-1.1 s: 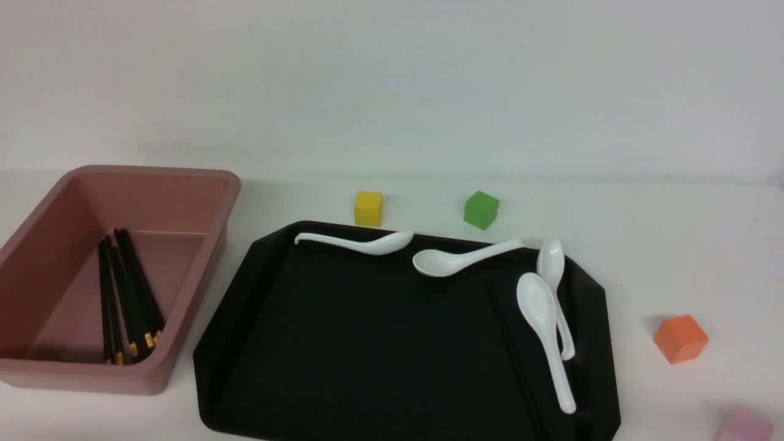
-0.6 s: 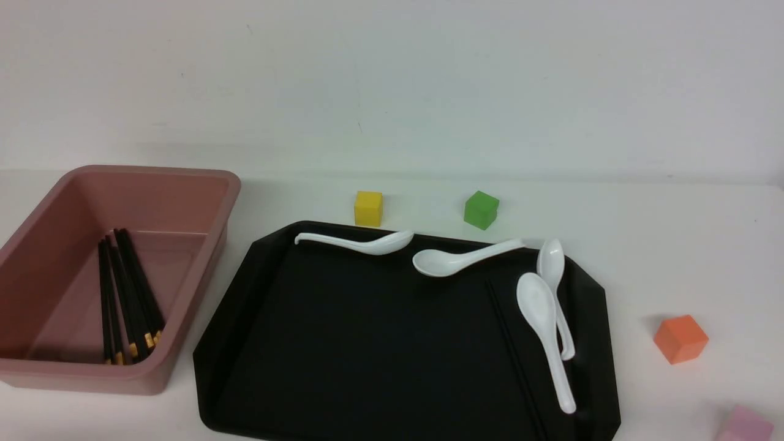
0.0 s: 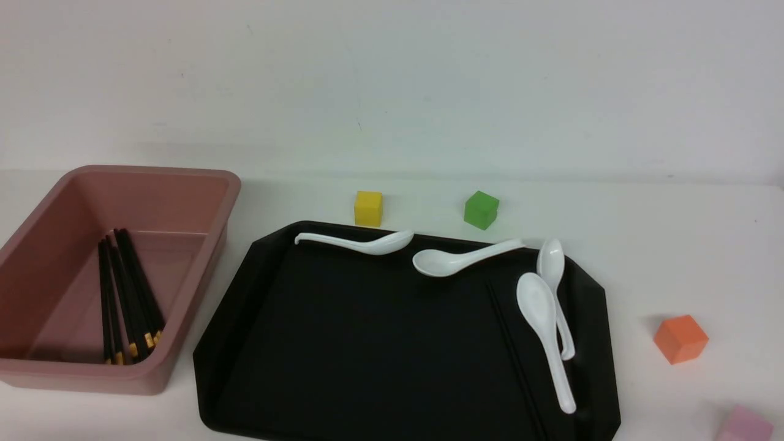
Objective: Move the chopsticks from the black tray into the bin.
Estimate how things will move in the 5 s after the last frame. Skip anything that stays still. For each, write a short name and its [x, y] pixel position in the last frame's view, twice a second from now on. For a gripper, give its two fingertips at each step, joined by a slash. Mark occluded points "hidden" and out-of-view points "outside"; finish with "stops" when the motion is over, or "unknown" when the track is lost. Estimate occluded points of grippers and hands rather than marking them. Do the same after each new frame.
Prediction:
black chopsticks: [517, 361] [517, 361] [517, 361] [517, 361] [517, 361] [517, 361] [517, 361] [517, 361] [435, 334] [186, 211] [88, 228]
robot's right gripper: outside outside outside outside outside [517, 427]/[545, 417] [515, 417]/[551, 404] [523, 421]/[538, 416] [483, 384]/[494, 380] [170, 270]/[181, 266] [108, 285]/[133, 276]

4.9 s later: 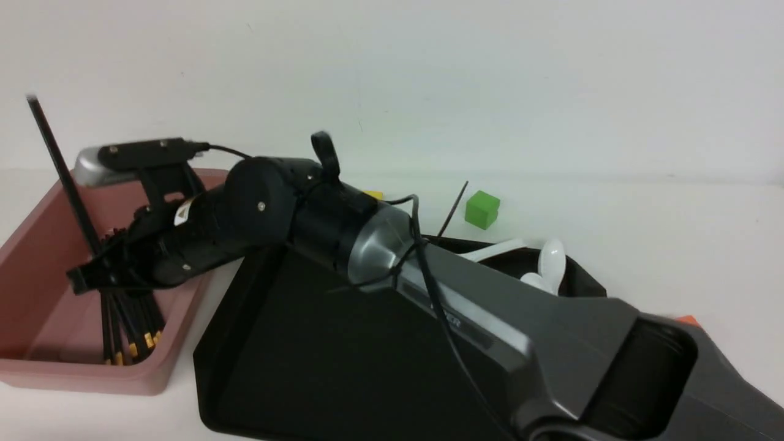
black chopsticks: [86, 223] [99, 249] [113, 275] [124, 296] stops
robot's right gripper: [101, 278]/[121, 272] [207, 215]/[219, 208] outside outside outside outside outside outside outside stops

